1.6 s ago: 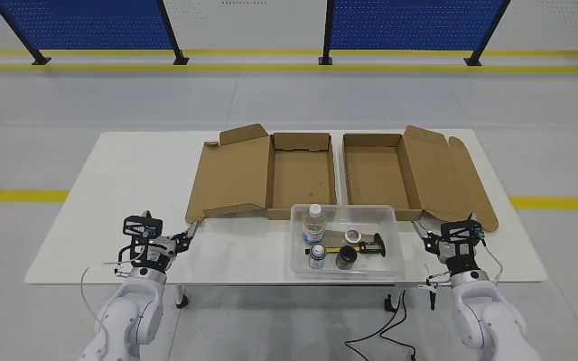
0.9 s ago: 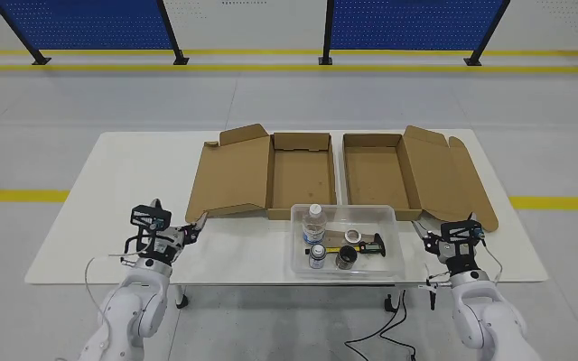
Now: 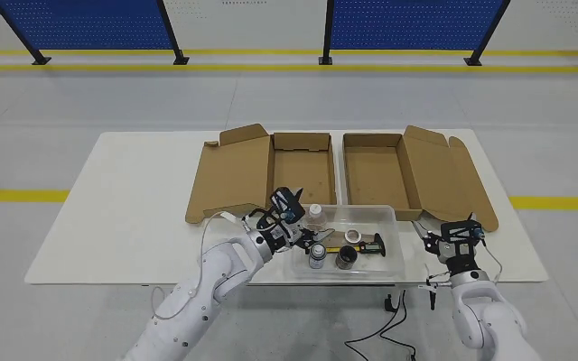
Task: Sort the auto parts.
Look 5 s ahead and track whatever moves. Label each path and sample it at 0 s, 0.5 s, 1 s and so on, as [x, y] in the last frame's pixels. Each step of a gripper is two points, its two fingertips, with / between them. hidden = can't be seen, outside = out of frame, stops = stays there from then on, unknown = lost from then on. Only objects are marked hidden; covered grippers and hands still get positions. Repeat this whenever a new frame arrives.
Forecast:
clear plastic water bottle: [314, 225] [314, 225] [314, 225] [313, 225] [314, 221] [311, 212] [305, 196] [308, 179] stops
robot's left gripper: [299, 187]/[334, 234] [300, 189]/[334, 228] [311, 201]/[331, 221] [318, 200]/[327, 209] [320, 186]/[328, 194] [313, 187]/[322, 196] [315, 160]/[325, 169] [313, 148]/[321, 155] stops

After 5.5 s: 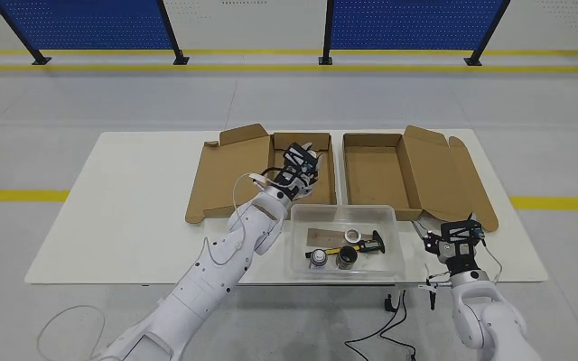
clear plastic water bottle: [304, 177] [294, 170] [291, 180] [275, 187] [274, 193] stops
robot's left gripper: [312, 146]/[321, 153] [301, 139]/[309, 145] [293, 137]/[319, 155] [297, 124]/[337, 158] [315, 163]/[350, 208] [324, 222]/[349, 270] [324, 222]/[349, 270] [313, 230]/[336, 267] [313, 240]/[329, 264] [311, 244]/[325, 266] [313, 245]/[324, 262]

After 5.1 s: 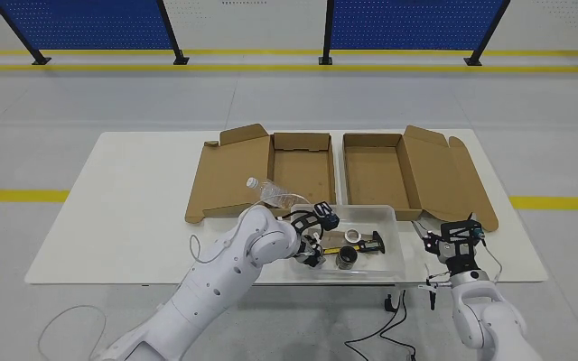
small dark bottle with white cap: [317, 257] [321, 247] [327, 231] [328, 204] [325, 180] [324, 184] [322, 191] [321, 195] hidden hidden [321, 195]
robot's left gripper: [313, 244]/[324, 261] [317, 233]/[329, 251] [325, 223]/[337, 243] [323, 188]/[337, 206] [320, 165]/[334, 180] [321, 172]/[334, 187] [321, 182]/[333, 196] [317, 166]/[345, 199] [340, 168]/[369, 208] [346, 226]/[367, 261] [342, 233]/[358, 258]

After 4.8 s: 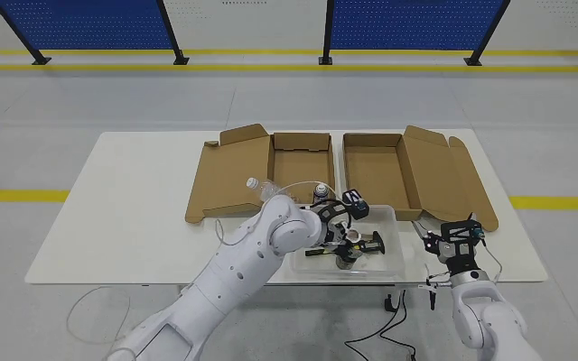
jar with black lid: [346, 258] [345, 258] [345, 258] [346, 253] [346, 246] [341, 236] [323, 213] [306, 190] [303, 190] [304, 194] [304, 197]
robot's left gripper: [343, 229]/[361, 258] [341, 238]/[353, 256] [339, 243]/[348, 257] [342, 248]/[344, 251] [345, 238]/[347, 241] [339, 232]/[341, 235] [317, 202]/[320, 205] [305, 181]/[307, 184] [299, 182]/[301, 185] [301, 185]/[302, 188] [301, 180]/[308, 190]

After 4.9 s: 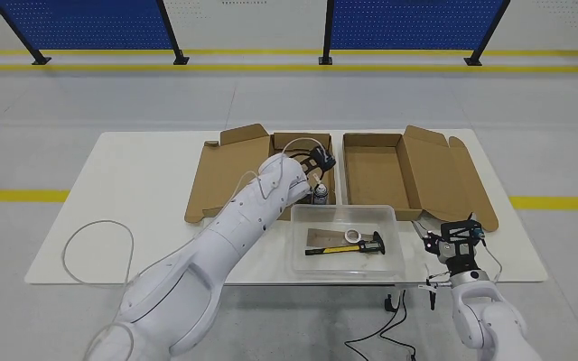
robot's left gripper: [301, 183]/[306, 190] [306, 165]/[322, 185] [287, 156]/[330, 193] [207, 187]/[265, 205] [204, 192]/[262, 208] stops
robot's right gripper: [412, 220]/[471, 214] [412, 220]/[471, 213] [412, 220]/[471, 213] [412, 220]/[471, 214] [405, 213]/[464, 202] [357, 208]/[404, 182] [349, 242]/[387, 213] [352, 231]/[391, 201] [364, 236]/[400, 204] [363, 239]/[375, 220] [359, 232]/[369, 216]

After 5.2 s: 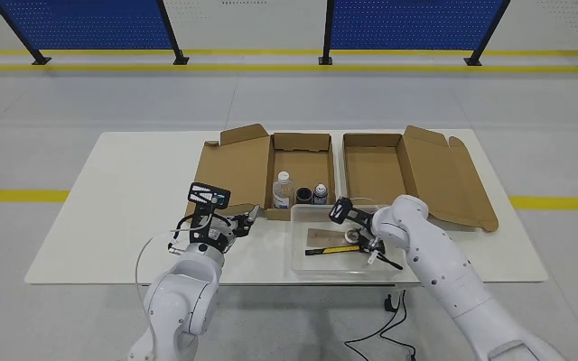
white tape roll: [353, 236] [352, 236] [351, 231] [349, 221] [360, 197] [384, 176] [395, 193] [393, 198] stops
robot's right gripper: [355, 234]/[364, 220] [354, 236]/[359, 228] [352, 223]/[353, 222] [350, 218]/[351, 217] [352, 199]/[353, 199] [402, 165]/[403, 164] [399, 187]/[401, 187] [385, 184]/[400, 175] [376, 194]/[390, 172] [368, 239]/[375, 215] [359, 257]/[363, 233]

